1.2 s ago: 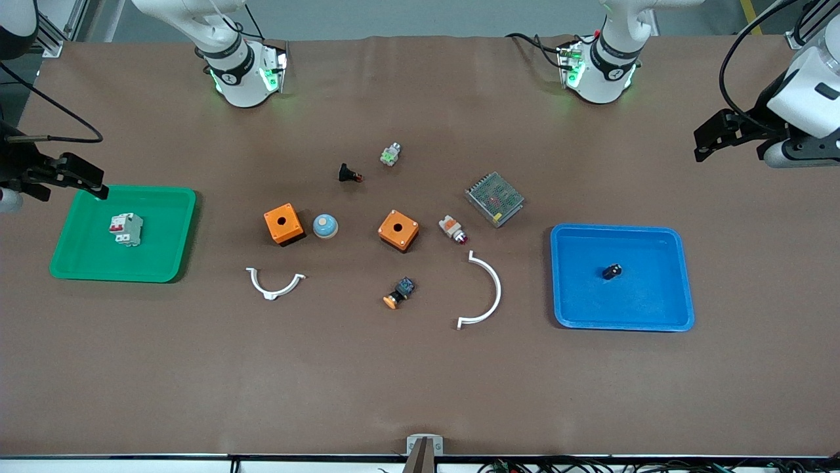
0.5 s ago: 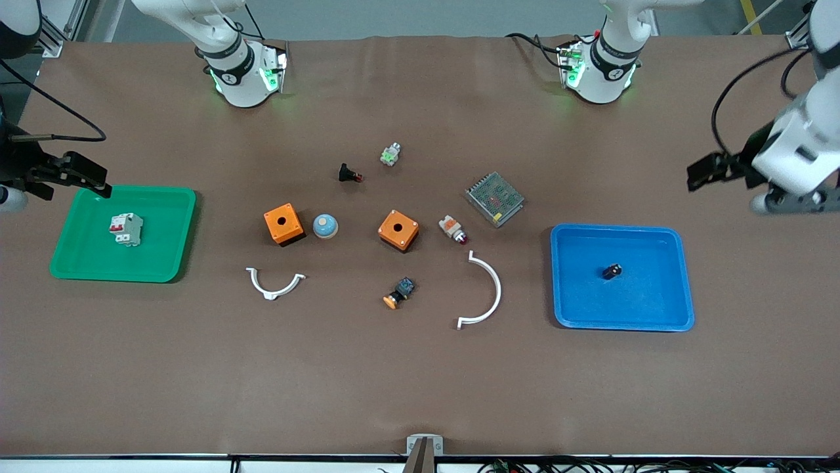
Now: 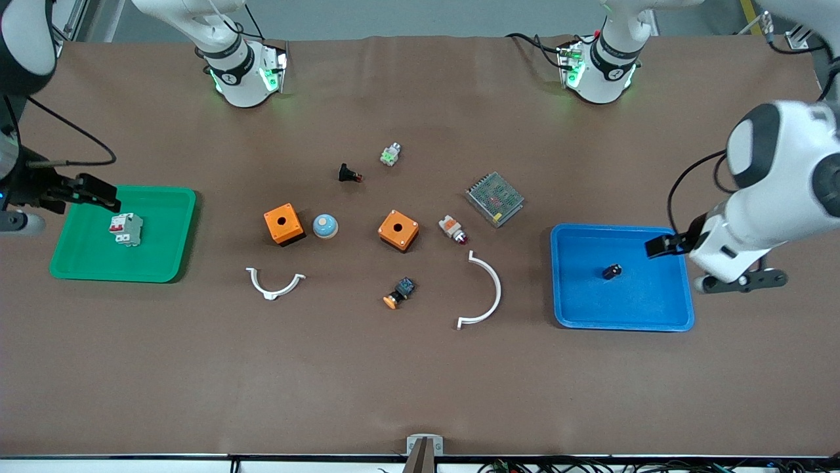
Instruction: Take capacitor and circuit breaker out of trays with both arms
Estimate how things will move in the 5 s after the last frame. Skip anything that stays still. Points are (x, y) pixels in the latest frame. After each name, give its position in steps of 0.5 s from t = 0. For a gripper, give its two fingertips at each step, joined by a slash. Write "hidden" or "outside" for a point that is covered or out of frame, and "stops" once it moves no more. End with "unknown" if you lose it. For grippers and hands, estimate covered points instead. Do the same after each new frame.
white circuit breaker: (126, 229) (126, 229) (126, 229) (126, 229) (126, 229) (126, 229) (126, 229) (128, 233) (142, 256) (199, 271) (294, 274)
small black capacitor: (612, 272) (612, 272) (612, 272) (611, 274) (597, 277) (535, 275) (467, 273) hidden hidden (466, 273) (466, 273)
robot's left gripper: (652, 254)/(697, 249) (610, 275)/(648, 269) (603, 275)/(632, 270) (601, 272)/(621, 269) (605, 286)/(618, 284) (535, 283)/(549, 281) (468, 278)/(481, 275) (458, 275)/(472, 272) (465, 293)/(500, 283) (569, 296)/(612, 285) (651, 270)/(703, 262)
robot's right gripper: (66, 209)/(117, 207) (53, 236)/(98, 241) (57, 253)/(96, 254) (85, 244)/(120, 241) (92, 237)/(126, 230) (98, 231)/(131, 224) (110, 228)/(134, 223) (109, 227)/(123, 224) (85, 256)/(102, 251) (197, 274)/(214, 269) (293, 265)/(310, 263)

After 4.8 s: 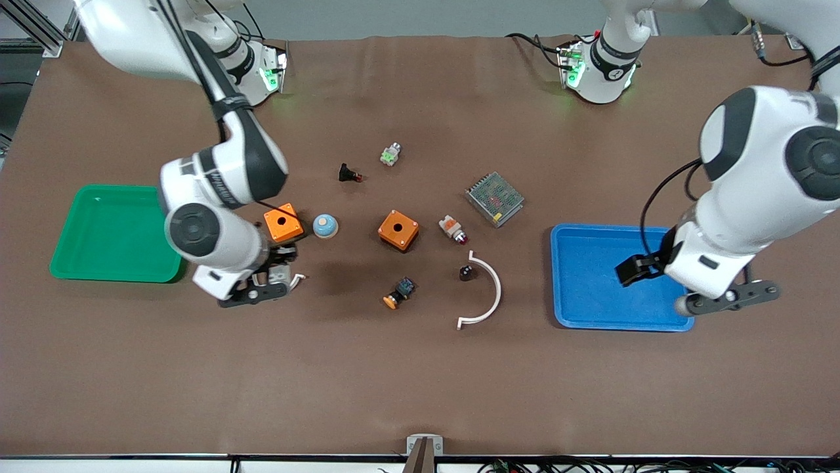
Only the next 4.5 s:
white circuit breaker: (277, 275) (327, 273) (334, 274) stops
robot's left gripper: (625, 282)/(673, 272) (707, 234)/(764, 227) (725, 203)/(784, 198) (740, 192)/(800, 190) (733, 183)/(792, 182) (710, 156)/(769, 157) stops
robot's right gripper: (268, 265)/(285, 261) (321, 262)/(336, 263) (327, 268)/(342, 269) (323, 274)/(355, 276) (251, 275)/(294, 282) (112, 267)/(161, 269) (34, 204)/(91, 203) (35, 212)/(91, 211) (36, 214)/(92, 213) (46, 206)/(100, 204)

